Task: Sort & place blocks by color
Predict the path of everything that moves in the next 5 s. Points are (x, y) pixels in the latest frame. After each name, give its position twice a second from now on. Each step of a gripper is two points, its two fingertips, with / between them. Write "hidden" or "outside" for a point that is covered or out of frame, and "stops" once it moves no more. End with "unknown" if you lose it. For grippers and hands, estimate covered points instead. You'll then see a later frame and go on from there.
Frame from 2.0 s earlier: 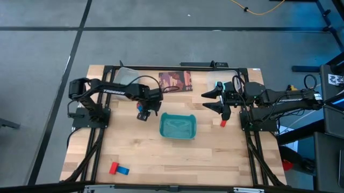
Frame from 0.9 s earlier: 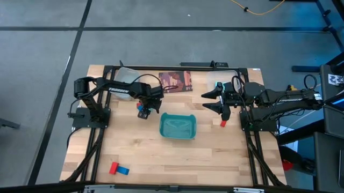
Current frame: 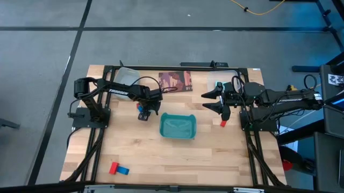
light blue cube: hidden hidden (160, 85) (159, 90) (158, 93) (162, 95) (168, 97) (173, 99) (174, 99) (174, 100) (180, 98)
robot's left gripper: (151, 108)/(150, 114) (151, 109)/(150, 112) (159, 91)/(160, 95) (165, 89)/(165, 92) (161, 92)/(161, 95) (170, 97)/(170, 99) (176, 99)/(175, 101) stops
robot's right gripper: (203, 105)/(202, 96) (203, 105)/(202, 96) (202, 103)/(201, 94) (193, 104)/(193, 94) (190, 106)/(190, 95) (179, 107)/(180, 96) (176, 105)/(176, 93) (173, 106)/(174, 94) (173, 104)/(173, 96) stops

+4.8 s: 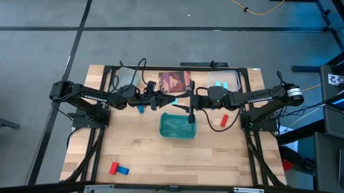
light blue cube: (174, 101) (189, 94) (199, 93) (208, 92) (214, 91) hidden hidden hidden hidden hidden hidden
robot's left gripper: (176, 97)/(176, 100) (166, 89)/(165, 94) (146, 83)/(146, 92) (147, 87)/(147, 96) (146, 86)/(147, 95) (146, 84)/(147, 93) stops
robot's right gripper: (173, 104)/(173, 98) (188, 98)/(188, 92) (213, 94)/(214, 88) (212, 94)/(212, 89) (212, 94)/(213, 89) (214, 72)/(218, 70) (220, 81)/(225, 81) (223, 85)/(227, 85) (218, 85)/(223, 86) stops

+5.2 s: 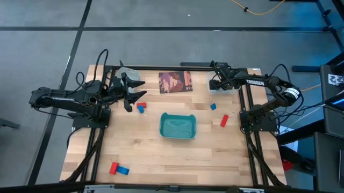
robot's left gripper: (145, 82)/(147, 91) (145, 82)/(147, 91) (145, 82)/(147, 91) (146, 84)/(147, 92) (146, 85)/(147, 94) (146, 86)/(147, 94) (143, 84)/(147, 90) (137, 99)/(143, 104) (139, 102)/(144, 107) (139, 105)/(144, 110) (139, 105)/(144, 111)
robot's right gripper: (217, 87)/(223, 87) (216, 86)/(224, 86) (215, 69)/(224, 68) (202, 84)/(203, 78) (197, 98)/(196, 87) stops

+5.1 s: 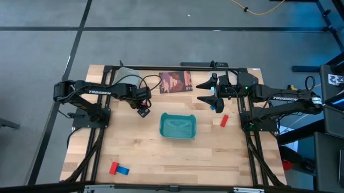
robot's left gripper: (139, 106)/(144, 111) (140, 106)/(144, 111) (140, 107)/(143, 111) (141, 107)/(144, 110) (153, 84)/(154, 88) (162, 89)/(162, 94) (161, 90)/(161, 95) (154, 77)/(156, 80) (120, 81)/(124, 83) (122, 93)/(125, 94) (121, 93)/(125, 94)

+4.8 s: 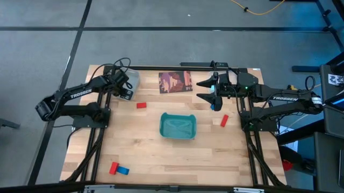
robot's left gripper: (121, 93)/(125, 94) (121, 93)/(125, 95) (123, 86)/(128, 89) (138, 61)/(142, 64) (147, 81)/(147, 87) (150, 89)/(149, 96) stops
robot's right gripper: (197, 94)/(197, 84) (197, 94)/(197, 84) (197, 94)/(197, 84) (197, 94)/(197, 84) (197, 94)/(197, 84) (197, 94)/(197, 84) (198, 94)/(201, 88) (211, 107)/(219, 102) (211, 106)/(219, 102) (209, 109)/(217, 105) (209, 109)/(216, 105)

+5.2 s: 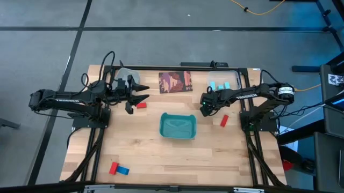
blue cube: hidden hidden (200, 104) (190, 94) (183, 89) (179, 87) (175, 85) stops
robot's left gripper: (150, 88)/(150, 95) (150, 88)/(150, 95) (149, 88)/(149, 95) (150, 89)/(150, 96) (152, 88)/(152, 95) (166, 87)/(167, 94) (170, 83)/(172, 91) (173, 81)/(176, 89) (176, 78)/(178, 86) (177, 80)/(180, 87) (178, 82)/(179, 85)
robot's right gripper: (209, 109)/(216, 105) (212, 108)/(215, 105) (195, 109)/(197, 107) (187, 93)/(187, 91) (181, 91)/(181, 89) (174, 89)/(175, 88) (172, 84)/(173, 84) stops

